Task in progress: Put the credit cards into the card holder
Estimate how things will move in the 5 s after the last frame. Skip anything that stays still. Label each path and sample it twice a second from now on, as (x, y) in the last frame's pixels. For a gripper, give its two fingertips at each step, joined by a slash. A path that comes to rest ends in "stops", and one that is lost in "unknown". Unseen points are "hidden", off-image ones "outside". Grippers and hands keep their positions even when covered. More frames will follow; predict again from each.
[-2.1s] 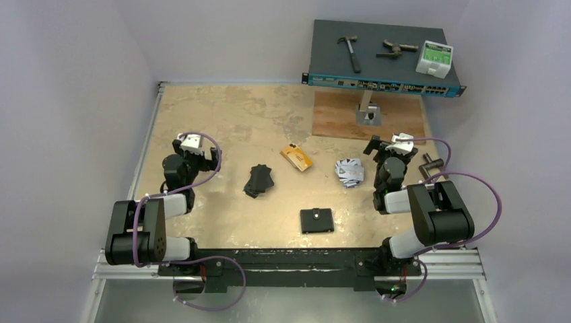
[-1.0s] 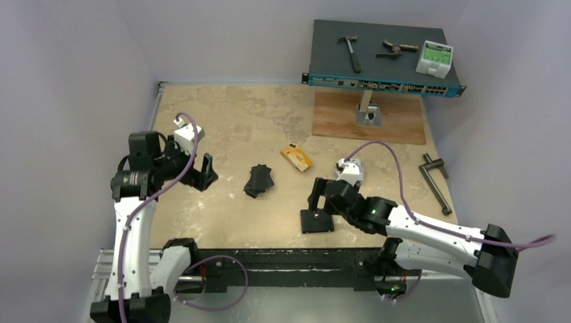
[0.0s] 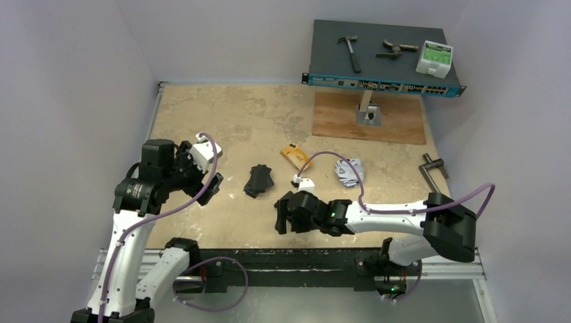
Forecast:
black card holder: (294, 211) (294, 207) (294, 203) (294, 200) (292, 202) (288, 204) (292, 211) (291, 202) (284, 177) (271, 162) (265, 146)
robot's left gripper: (198, 167)/(219, 189) (206, 177)/(224, 201) (209, 180)/(226, 205) (212, 181)/(228, 206) (213, 181)/(229, 206) (215, 181)/(231, 206) (241, 185)/(252, 208) (256, 189)/(263, 207) (262, 177)/(269, 190) (259, 163)/(267, 171) (256, 160)/(264, 167)
robot's right gripper: (276, 226)/(298, 223) (286, 214)/(309, 208) (290, 206)/(309, 202) (292, 203)/(309, 200) (297, 202)/(314, 199) (298, 206)/(299, 206) (298, 208)/(299, 207) (294, 198)/(296, 197) (294, 177)/(295, 176) (279, 163)/(280, 162) (274, 150)/(275, 149)

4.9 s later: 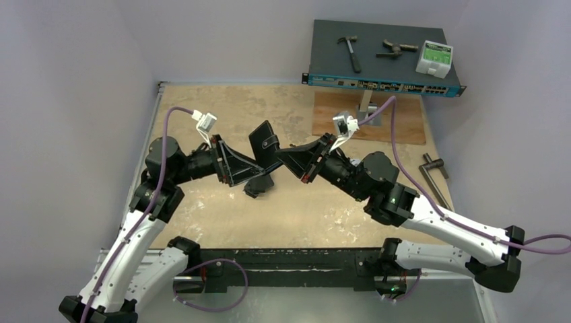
black card holder: (266, 146) (255, 147) (250, 150) (253, 159) (253, 177) (252, 183) (254, 184) (247, 175) (240, 166) stops
robot's left gripper: (256, 161)/(264, 169) (253, 149)/(258, 154) (253, 154)/(254, 156) (254, 163)/(254, 164) (254, 180)/(254, 183) (251, 183)/(251, 188) (250, 174)/(249, 193) (250, 179)/(250, 181) (235, 153)/(237, 154) (231, 152)/(233, 153) (230, 152)/(232, 153)
robot's right gripper: (276, 151)/(277, 150) (267, 152)/(268, 152) (269, 153)/(269, 152) (273, 166)/(288, 149) (254, 171)/(264, 145) (255, 171)/(255, 169) (260, 178)/(260, 176) (255, 184)/(256, 178) (259, 168)/(279, 154) (240, 176)/(256, 166) (239, 167)/(252, 159)

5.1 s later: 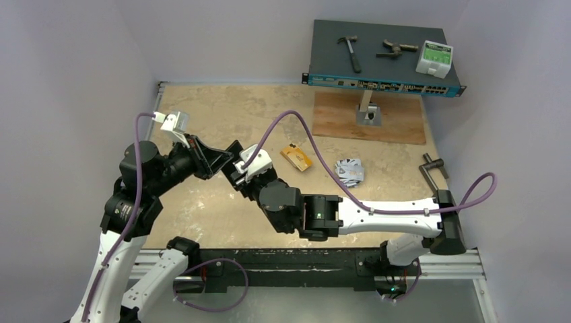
robot's right gripper: (238, 166)/(251, 158) (236, 166)/(246, 160) (244, 161)/(246, 160) (265, 153)/(267, 152) (249, 171)/(265, 160) (237, 170)/(255, 158) (239, 162)/(252, 154) (251, 155)/(253, 154) (262, 153)/(268, 151) (246, 165)/(258, 156) (235, 169)/(248, 159)

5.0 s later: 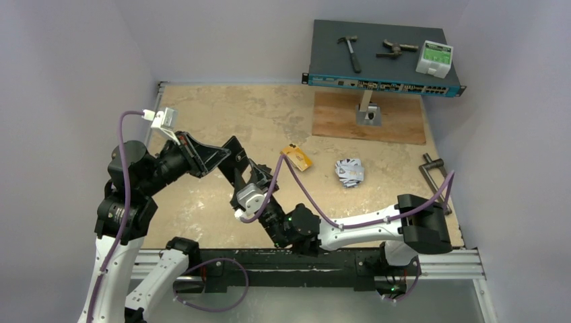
robot's right gripper: (234, 168)/(248, 159) (233, 159)/(246, 152) (243, 158)/(244, 157) (247, 158)/(249, 158) (264, 155)/(268, 153) (246, 173)/(259, 165) (233, 174)/(243, 167) (225, 168)/(236, 161) (237, 154)/(239, 153) (242, 152)/(244, 151) (243, 149)/(244, 148)

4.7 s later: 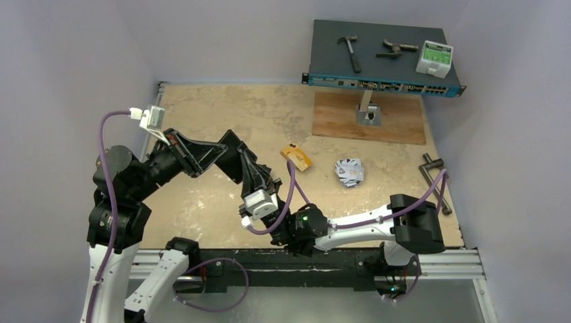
black card holder: (236, 155) (235, 152) (234, 161) (237, 168) (239, 172) (240, 173) (241, 174) (242, 175) (242, 175) (244, 177) (253, 188)
robot's left gripper: (224, 144)/(226, 144) (222, 142)/(224, 142) (223, 148)/(225, 149) (225, 153)/(227, 153) (231, 157)/(233, 158) (232, 159)/(234, 160) (234, 161)/(235, 162) (234, 161)/(236, 162) (235, 162)/(236, 163) (235, 162)/(236, 163) (237, 159)/(250, 173)
robot's right gripper: (243, 151)/(245, 150) (242, 146)/(243, 145) (262, 124)/(264, 123) (279, 118)/(296, 110) (237, 170)/(259, 144) (241, 173)/(260, 152) (250, 163)/(262, 150) (257, 160)/(265, 151) (258, 159)/(264, 153) (260, 159)/(261, 158) (272, 178)/(273, 177)

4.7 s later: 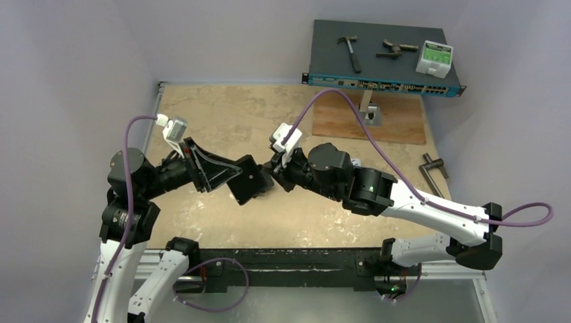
black card holder: (247, 179) (258, 196) (269, 212) (277, 219) (276, 206) (276, 204) (281, 202) (286, 206) (289, 208) stops
robot's left gripper: (237, 161)/(241, 167) (236, 161)/(251, 177) (237, 184)/(245, 214) (239, 189)/(246, 219) (252, 210)/(252, 238) (266, 202)/(257, 228) (274, 187)/(268, 212) (276, 192)/(270, 217) (279, 194)/(269, 217) (280, 193)/(269, 214) (295, 190)/(285, 211)
robot's right gripper: (264, 165)/(265, 163) (282, 198)/(283, 197) (276, 215)/(277, 214) (294, 208)/(295, 208) (291, 188)/(292, 188) (297, 189)/(298, 189) (307, 190)/(309, 190) (316, 204)/(317, 204) stops

